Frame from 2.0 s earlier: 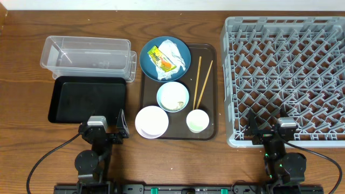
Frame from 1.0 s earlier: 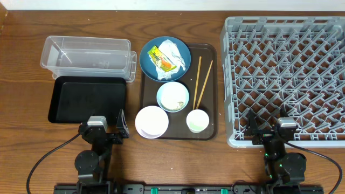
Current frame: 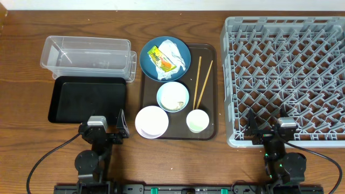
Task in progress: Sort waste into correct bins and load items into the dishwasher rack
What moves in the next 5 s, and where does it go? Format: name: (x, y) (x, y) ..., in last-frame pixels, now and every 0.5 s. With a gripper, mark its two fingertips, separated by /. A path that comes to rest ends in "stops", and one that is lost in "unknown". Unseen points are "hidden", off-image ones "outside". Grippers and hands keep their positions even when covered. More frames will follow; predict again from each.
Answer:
yellow snack wrapper: (161, 59) (161, 59) (161, 59) (161, 59) (161, 59) (161, 59) (162, 59) (162, 60) (164, 61) (154, 56) (130, 53)
crumpled white napkin: (170, 59) (170, 59) (170, 59) (170, 59) (170, 59) (170, 59) (170, 59) (170, 59) (169, 60) (164, 53) (140, 46)
robot's left gripper: (95, 111)/(121, 111) (95, 111)/(121, 111) (95, 111)/(121, 111) (96, 108)/(122, 109) (95, 90)/(123, 93) (120, 50)/(146, 57) (161, 45)/(181, 51) (157, 56)/(177, 57) (164, 58)/(169, 58) (164, 46)/(164, 46) (113, 35)/(114, 35)
robot's right gripper: (250, 110)/(279, 109) (250, 110)/(279, 109) (250, 110)/(279, 109) (249, 109)/(279, 106) (253, 93)/(287, 88) (245, 70)/(276, 65) (238, 81)/(266, 76) (238, 84)/(265, 79) stops

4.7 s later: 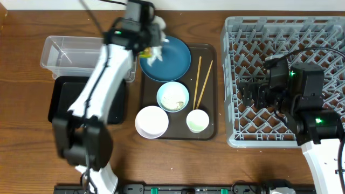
yellow snack wrapper: (143, 47) (121, 56) (98, 65) (94, 66) stops
crumpled white napkin: (155, 41) (131, 50) (107, 58) (102, 60) stops
white cup: (197, 121) (197, 121) (197, 121) (197, 121) (197, 121) (197, 121) (197, 121) (198, 122) (199, 125) (187, 95) (183, 84)
robot's left gripper: (147, 34)/(148, 34) (99, 42)/(100, 42) (88, 57)/(100, 50) (93, 47)/(110, 41) (138, 66)/(156, 67) (163, 90)/(180, 95) (179, 115)/(193, 122) (181, 117)/(192, 122) (191, 122)/(192, 122) (175, 91)/(175, 91) (171, 82)/(171, 82)
robot's right gripper: (238, 84)/(265, 80) (238, 84)/(265, 80) (238, 84)/(265, 80) (238, 84)/(265, 80) (238, 85)/(265, 80) (236, 86)/(263, 82) (236, 86)/(262, 82) (236, 86)/(262, 82) (236, 86)/(262, 83) (224, 82)/(246, 76) (208, 81)/(212, 64)

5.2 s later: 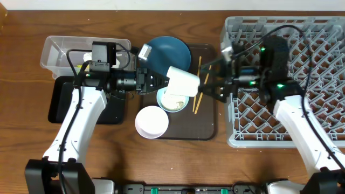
white cup: (183, 82) (183, 81) (182, 80) (220, 59) (255, 54) (258, 71) (254, 91) (253, 102) (252, 105) (249, 108) (246, 112)
robot's left gripper: (172, 81)/(172, 81) (172, 81)/(172, 81) (171, 81)/(172, 81) (170, 80)/(172, 80) (149, 76)/(162, 75) (127, 81)/(145, 78) (121, 81)/(139, 78) stops
robot's right gripper: (198, 89)/(198, 70) (186, 95)/(185, 78) (185, 91)/(184, 78) (226, 61)/(230, 57) (252, 59)/(264, 62) (268, 76)/(285, 79) (248, 98)/(263, 99) (248, 103)/(263, 103) (246, 106)/(263, 106) (243, 104)/(264, 104) (241, 77)/(260, 77)

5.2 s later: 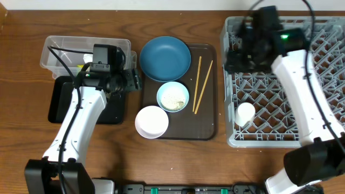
robot's left gripper: (121, 83)/(139, 81) (121, 84)/(139, 81) (121, 84)/(139, 82) (121, 86)/(140, 83) (129, 87)/(147, 86) (162, 88)/(180, 92) (182, 103)/(198, 111) (181, 102)/(195, 111) (184, 105)/(190, 109) (188, 106)/(189, 106) (189, 104)/(189, 104)
robot's right gripper: (222, 66)/(239, 64) (193, 73)/(206, 72) (189, 85)/(200, 84) (189, 86)/(200, 85) (187, 86)/(199, 85) (207, 65)/(221, 67) (226, 53)/(243, 56) (226, 56)/(243, 58) (227, 57)/(244, 59) stops

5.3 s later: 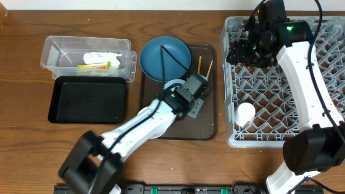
light blue bowl: (177, 94) (147, 90) (115, 98) (102, 94) (103, 91) (99, 87) (96, 87) (96, 88) (107, 85) (131, 84) (164, 89)
rice and food scraps: hidden (140, 92) (113, 101) (99, 100) (100, 105) (98, 109) (98, 107) stops
robot's left gripper: (190, 100)/(191, 100) (161, 86)/(162, 86) (123, 89)/(124, 89) (103, 84)/(103, 84) (99, 82)/(99, 81) (90, 78)/(90, 78) (87, 79)/(87, 78) (86, 78)/(86, 78) (90, 77)/(90, 76) (140, 80)/(140, 80) (182, 90)/(183, 91)

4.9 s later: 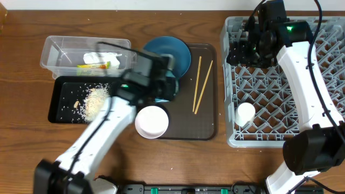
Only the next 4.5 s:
light blue bowl: (162, 87) (170, 94) (178, 101) (178, 101) (178, 101) (178, 101) (183, 99) (221, 68) (239, 49) (251, 35)
robot's left gripper: (176, 86)/(177, 86) (189, 103)/(192, 104) (183, 100)/(193, 103) (133, 85)/(149, 84) (121, 85)/(142, 82) stops
robot's right gripper: (228, 60)/(247, 62) (228, 61)/(247, 63) (225, 62)/(243, 63) (195, 75)/(212, 72) (186, 96)/(199, 92) (190, 101)/(197, 99) (197, 95)/(197, 95) (235, 71)/(235, 71) (282, 27)/(282, 27) (269, 28)/(269, 28)

